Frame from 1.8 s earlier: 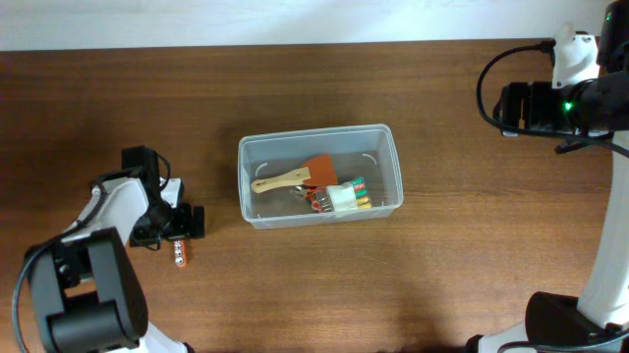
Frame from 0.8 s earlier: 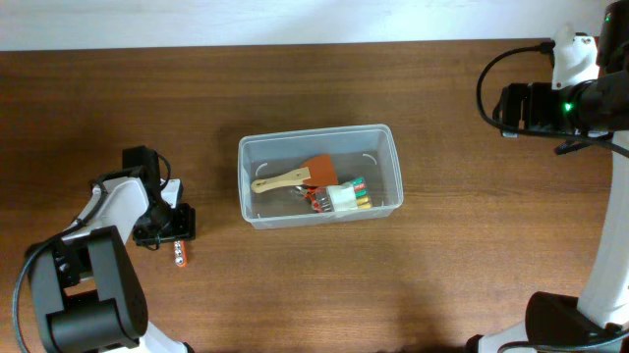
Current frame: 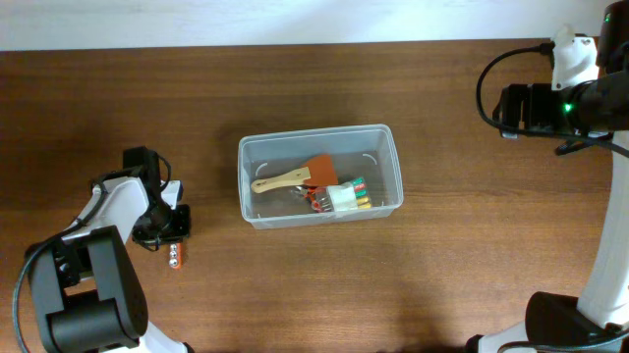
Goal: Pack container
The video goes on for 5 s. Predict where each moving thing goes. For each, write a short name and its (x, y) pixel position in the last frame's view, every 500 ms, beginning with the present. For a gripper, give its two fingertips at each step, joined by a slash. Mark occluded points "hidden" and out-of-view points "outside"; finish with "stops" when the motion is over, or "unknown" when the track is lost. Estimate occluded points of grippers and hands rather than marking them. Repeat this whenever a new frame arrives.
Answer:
orange socket rail: (175, 239) (168, 227) (235, 151) (291, 179) (287, 190) stops
robot's left gripper: (172, 240)/(177, 240) (166, 227)/(172, 226) (240, 147)/(245, 151) (293, 171)/(295, 176) (284, 176)/(292, 195) (269, 135)/(292, 172) (158, 78)/(210, 89) (159, 110)/(210, 115) (147, 180)/(204, 183) (116, 214)/(177, 206) (115, 218)/(176, 210)
robot's right gripper: (494, 117)/(554, 117) (494, 117)/(554, 117) (494, 116)/(554, 116) (494, 116)/(554, 116) (494, 116)/(554, 116) (494, 115)/(556, 113) (424, 49)/(482, 27) (443, 101)/(494, 88) (478, 199)/(543, 189) (462, 250)/(521, 241) (462, 250)/(520, 242)

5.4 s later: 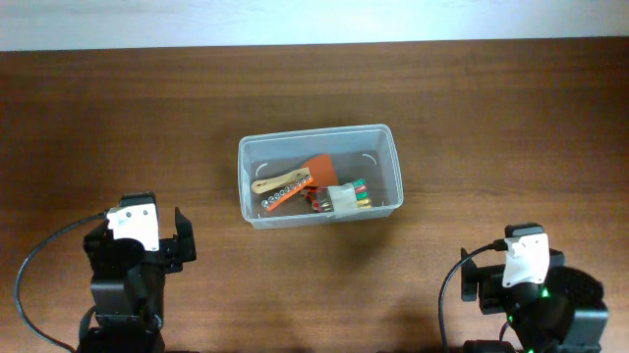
robot's left gripper: (115, 218)/(176, 210) (115, 218)/(176, 211) (115, 219)/(176, 211) (115, 219)/(176, 211) (115, 219)/(176, 211) (115, 219)/(176, 211) (139, 246)/(201, 247) (155, 212)/(213, 215) (165, 223)/(219, 226) stops
robot's right gripper: (463, 251)/(523, 243) (456, 237)/(519, 224) (436, 221)/(490, 211) (441, 220)/(494, 215) stops

